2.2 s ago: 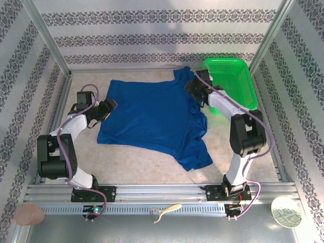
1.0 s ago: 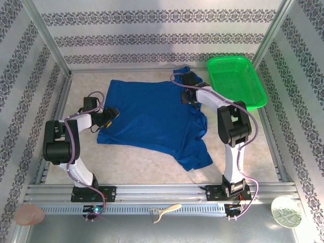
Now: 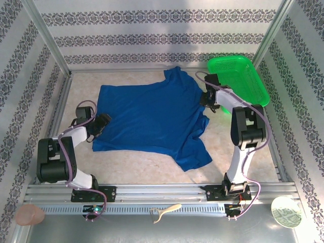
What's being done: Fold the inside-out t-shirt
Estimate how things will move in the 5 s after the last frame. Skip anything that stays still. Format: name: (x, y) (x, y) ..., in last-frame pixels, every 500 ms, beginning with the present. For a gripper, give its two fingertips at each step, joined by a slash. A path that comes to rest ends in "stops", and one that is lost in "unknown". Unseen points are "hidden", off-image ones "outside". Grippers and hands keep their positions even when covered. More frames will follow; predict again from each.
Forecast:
robot's left gripper: (103, 128)/(109, 120) (105, 118)/(111, 110) (103, 114)/(110, 105) (102, 113)/(109, 105) (95, 141)/(102, 130) (92, 148)/(100, 138) (90, 143)/(97, 135) (93, 138)/(94, 138) (87, 134)/(87, 134) (91, 134)/(91, 134) (94, 125)/(95, 124)
robot's right gripper: (204, 103)/(211, 105) (203, 135)/(213, 137) (204, 153)/(214, 157) (207, 159)/(207, 159) (209, 157)/(209, 157) (210, 157)/(210, 157) (210, 157)/(210, 157) (211, 156)/(211, 156) (215, 155)/(215, 155) (203, 136)/(203, 136) (201, 111)/(202, 112)

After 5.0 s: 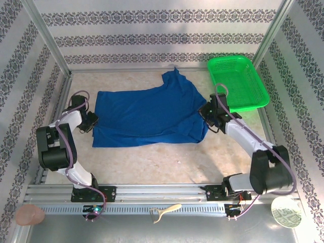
blue t-shirt: (153, 114) (153, 114) (153, 114) (153, 114) (152, 113) (152, 113) (153, 114) (158, 119) (159, 120) stops
robot's left gripper: (93, 125)/(95, 124) (90, 115)/(99, 105) (102, 131)/(111, 121) (102, 131)/(112, 122) (103, 131)/(113, 122) (103, 127)/(113, 117) (106, 131)/(115, 122) (104, 132)/(114, 123) (97, 120)/(108, 110) (109, 125)/(121, 117) (110, 130)/(121, 122)
robot's right gripper: (201, 111)/(202, 112) (189, 111)/(195, 115) (184, 129)/(190, 132) (184, 124)/(184, 124) (176, 100)/(183, 105) (204, 127)/(209, 132) (201, 129)/(202, 129) (214, 150)/(215, 150) (213, 134)/(218, 140) (198, 126)/(205, 129) (202, 129)/(202, 129)

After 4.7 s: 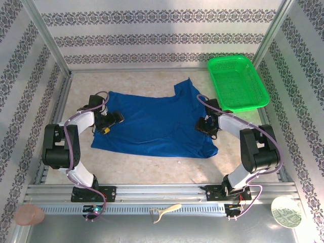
blue t-shirt: (159, 123) (160, 121) (161, 121) (161, 122) (159, 129) (157, 133) stops
robot's left gripper: (110, 129)/(122, 121) (110, 130)/(121, 122) (109, 127)/(121, 118) (114, 127)/(124, 118) (112, 135)/(122, 125) (100, 113)/(113, 102) (99, 108)/(111, 102) (105, 109)/(114, 104) (106, 108)/(113, 105) (101, 103)/(113, 99) (107, 105)/(115, 103)
robot's right gripper: (198, 129)/(204, 131) (205, 120)/(206, 120) (202, 113)/(208, 116) (188, 137)/(195, 140) (194, 146)/(199, 151) (194, 108)/(200, 113) (187, 81)/(195, 85) (186, 84)/(194, 87) (190, 88)/(193, 90) (190, 87)/(193, 89) (191, 88)/(191, 88)

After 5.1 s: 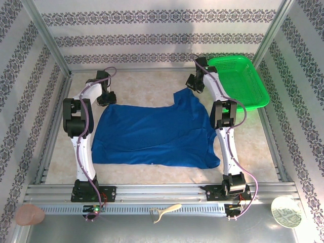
robot's left gripper: (109, 104)/(113, 104) (109, 98)/(109, 98) (100, 112)/(100, 112) (103, 121)/(103, 121) (103, 125)/(103, 125) (95, 124)/(103, 117) (101, 123)/(108, 115) (101, 125)/(109, 118) (101, 123)/(109, 116) (98, 111)/(107, 104) (99, 131)/(107, 124)
robot's right gripper: (191, 88)/(191, 88) (190, 73)/(190, 73) (197, 90)/(197, 90) (202, 110)/(202, 111) (203, 127)/(203, 128) (199, 130)/(206, 133) (182, 118)/(190, 120) (187, 123)/(187, 123) (184, 134)/(185, 134) (180, 139)/(187, 140) (162, 124)/(167, 125)

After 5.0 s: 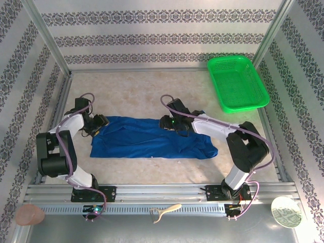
robot's left gripper: (99, 131)/(107, 124) (101, 130)/(105, 127) (96, 118)/(96, 118) (93, 113)/(99, 107) (112, 122)/(118, 117) (112, 114)/(118, 109) (111, 115)/(118, 109) (112, 118)/(119, 112) (112, 119)/(119, 113) (113, 119)/(120, 113) (110, 125)/(118, 120)
robot's right gripper: (162, 124)/(167, 125) (168, 132)/(172, 133) (168, 132)/(174, 133) (171, 126)/(177, 129) (183, 130)/(189, 133) (196, 130)/(204, 135) (206, 128)/(220, 138) (198, 130)/(209, 138) (198, 132)/(210, 139) (195, 135)/(197, 136) (202, 129)/(202, 130)

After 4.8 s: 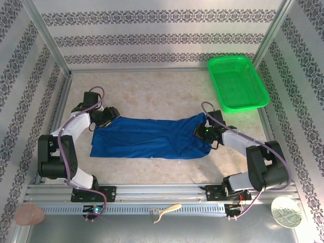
blue t-shirt: (152, 137) (161, 136) (168, 134) (157, 135) (147, 135) (143, 135) (143, 135) (143, 133) (143, 133) (151, 136) (153, 141)
robot's left gripper: (111, 121)/(118, 116) (115, 134)/(123, 129) (116, 126)/(125, 121) (116, 131)/(124, 126) (117, 129)/(125, 124) (119, 127)/(126, 122) (112, 114)/(119, 108) (109, 116)/(118, 110) (121, 141)/(129, 135) (134, 109)/(143, 104) (128, 110)/(137, 105)
robot's right gripper: (196, 133)/(196, 133) (209, 126)/(209, 126) (211, 120)/(211, 120) (188, 121)/(188, 121) (161, 121)/(161, 121) (140, 121)/(140, 121) (112, 125)/(123, 126) (142, 107)/(153, 109) (158, 123)/(165, 125) (165, 144)/(172, 148) (175, 110)/(183, 114)

